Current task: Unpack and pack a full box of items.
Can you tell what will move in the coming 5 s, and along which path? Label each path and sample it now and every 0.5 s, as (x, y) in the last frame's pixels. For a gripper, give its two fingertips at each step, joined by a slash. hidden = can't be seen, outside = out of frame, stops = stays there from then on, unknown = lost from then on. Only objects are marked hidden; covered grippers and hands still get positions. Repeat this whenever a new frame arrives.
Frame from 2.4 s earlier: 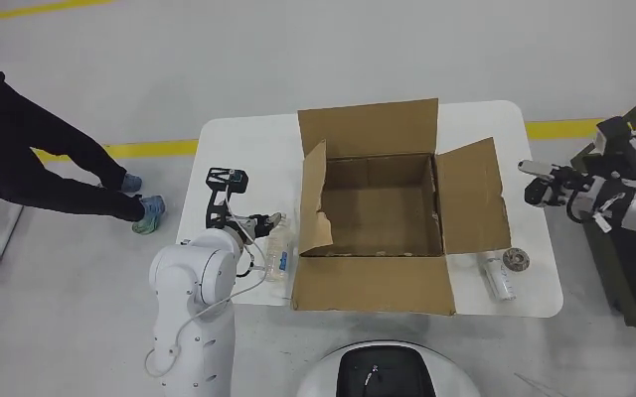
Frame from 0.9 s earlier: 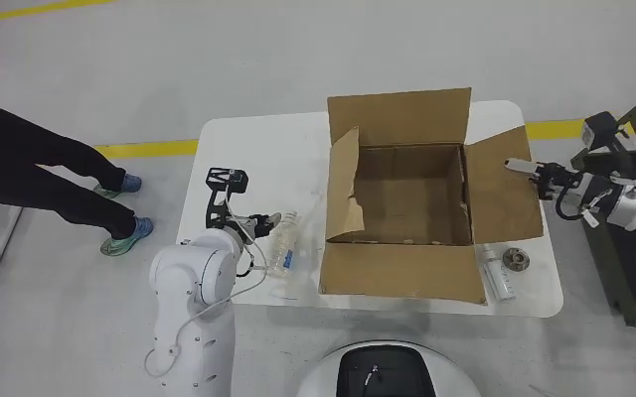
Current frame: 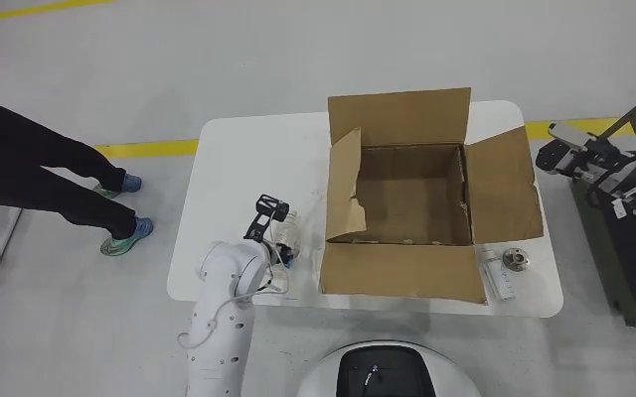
cardboard box: (406, 197) (406, 197) (406, 197) (406, 197) (406, 197) (400, 196) (377, 194) (386, 186) (395, 179) (391, 182) (362, 199)
clear water bottle with blue label: (285, 245) (285, 245) (284, 246) (280, 241) (271, 224) (265, 179) (280, 143) (247, 152) (213, 161) (193, 159) (313, 150)
robot's left gripper: (251, 232)/(300, 254) (254, 238)/(301, 259) (258, 241)/(301, 259) (269, 247)/(294, 257) (254, 227)/(282, 235) (247, 180)/(282, 187) (274, 141)/(312, 152) (247, 135)/(287, 142) (200, 169)/(237, 169) (182, 169)/(219, 166) (299, 155)/(336, 165)
robot's right gripper: (555, 126)/(541, 155) (548, 127)/(536, 156) (547, 125)/(536, 154) (547, 126)/(536, 155) (581, 117)/(571, 150) (505, 163)/(514, 188) (455, 191)/(456, 191) (462, 184)/(462, 184) (484, 172)/(484, 173) (479, 175)/(480, 175) (450, 189)/(450, 189)

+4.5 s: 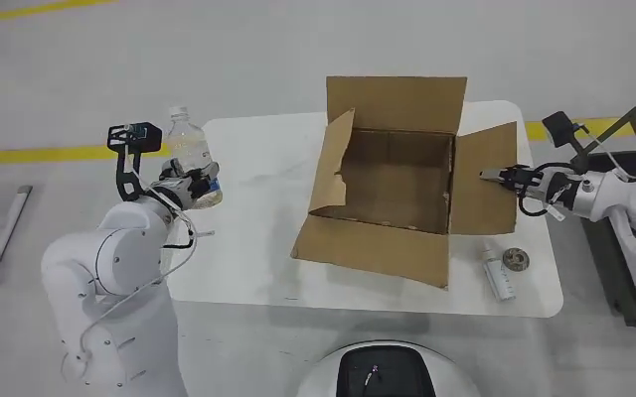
cardboard box: (391, 182) (362, 199) (360, 198) (358, 197) (354, 197) (353, 197) (358, 198) (368, 201) stops
clear water bottle with blue label: (193, 159) (313, 150) (327, 166) (340, 183) (333, 198) (324, 205) (326, 211) stops
robot's left gripper: (182, 169)/(219, 166) (299, 155)/(336, 165) (321, 174)/(356, 184) (337, 192)/(370, 200) (317, 208)/(348, 207) (310, 213)/(339, 212) (295, 209)/(350, 207) (275, 187)/(337, 192) (260, 195)/(319, 193) (270, 166)/(335, 168) (264, 162)/(330, 161)
robot's right gripper: (479, 175)/(480, 175) (450, 189)/(450, 189) (447, 190)/(447, 190) (446, 183)/(446, 183) (447, 177)/(447, 177) (446, 180)/(446, 180) (449, 179)/(449, 179) (459, 185)/(460, 185) (460, 190)/(461, 190) (494, 141)/(531, 151) (521, 173)/(557, 167)

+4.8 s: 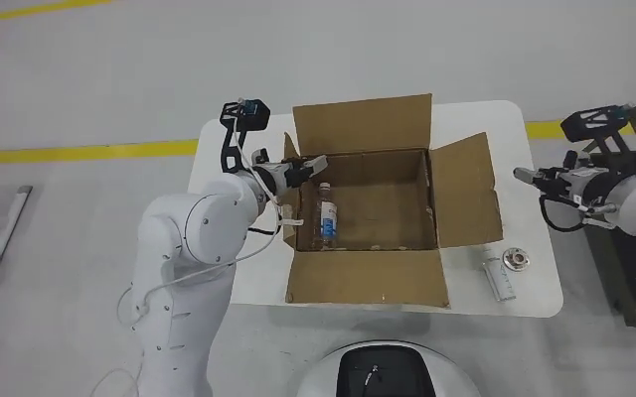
small white spray bottle: (498, 274) (498, 274) (498, 274) (498, 274) (498, 274) (498, 274) (497, 274) (494, 275) (484, 267) (466, 249) (449, 230)
robot's left gripper: (264, 162)/(330, 161) (264, 162)/(330, 161) (264, 162)/(330, 161) (264, 162)/(330, 161) (264, 162)/(330, 161) (264, 162)/(330, 161) (264, 162)/(330, 161) (264, 162)/(330, 161) (264, 162)/(330, 161) (253, 161)/(319, 161) (191, 187)/(255, 173)
robot's right gripper: (512, 173)/(573, 164) (536, 174)/(537, 174) (553, 239)/(553, 239) (544, 247)/(544, 247) (507, 283)/(536, 272) (495, 286)/(524, 274) (479, 288)/(522, 274) (481, 286)/(512, 275) (491, 275)/(507, 271) (521, 219)/(535, 218) (456, 233)/(466, 229)

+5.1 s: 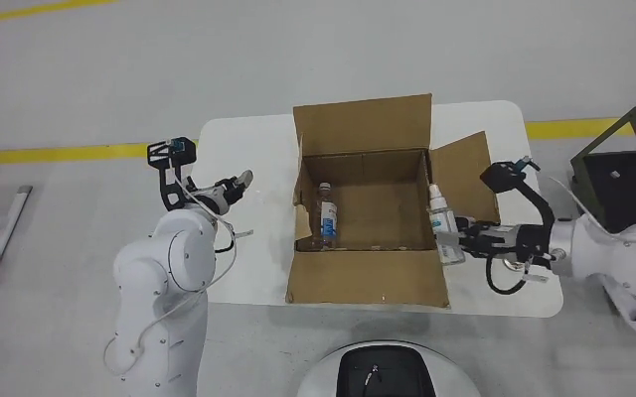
small white spray bottle: (445, 226) (430, 223) (411, 221) (390, 220) (368, 218) (359, 217) stops
robot's left gripper: (190, 188)/(255, 174) (190, 188)/(255, 173) (167, 207)/(229, 188) stops
robot's right gripper: (437, 237)/(448, 234) (421, 239)/(432, 237) (391, 210)/(403, 209) (362, 216)/(376, 214) (356, 221)/(371, 219) (340, 213)/(378, 210) (421, 156)/(422, 156) (601, 200)/(602, 200) (554, 273)/(555, 273) (514, 281)/(578, 265) (502, 273)/(554, 260)

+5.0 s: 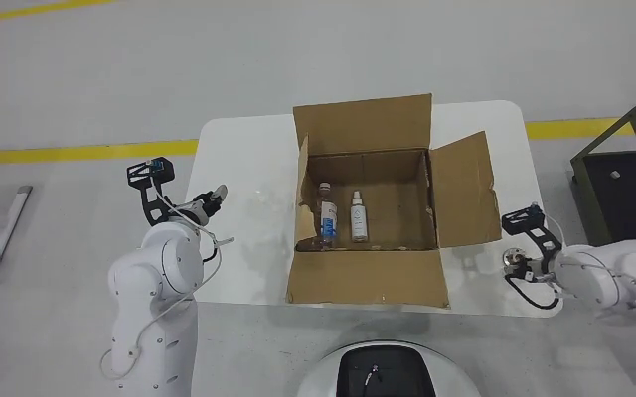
round metal flange: (516, 259) (516, 259) (516, 259) (516, 259) (517, 259) (511, 240) (505, 221) (500, 202) (455, 208) (410, 214) (386, 222)
robot's right gripper: (502, 273)/(554, 260) (511, 266)/(541, 260) (510, 264)/(536, 259) (508, 264)/(536, 259) (514, 262)/(527, 260) (523, 226)/(534, 225) (502, 205)/(510, 203) (498, 206)/(507, 204) (441, 191)/(449, 186) (388, 212)/(396, 208) (384, 224)/(392, 221)

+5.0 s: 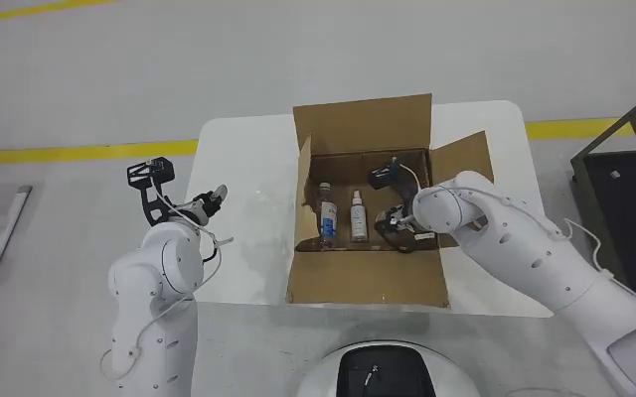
robot's left gripper: (167, 207)/(229, 187) (167, 207)/(229, 187) (167, 207)/(229, 187) (167, 207)/(229, 187) (167, 207)/(229, 187) (167, 207)/(229, 187) (167, 207)/(229, 187) (191, 194)/(246, 187) (294, 184)/(295, 184) (331, 195)/(331, 195) (327, 198)/(328, 198)
robot's right gripper: (384, 224)/(392, 221) (372, 225)/(396, 216) (401, 153)/(401, 153) (574, 132)/(574, 132) (574, 160)/(574, 160) (519, 181)/(519, 181) (455, 182)/(456, 182) (416, 208)/(417, 208) (450, 173)/(450, 173) (497, 130)/(497, 130) (463, 112)/(463, 112)

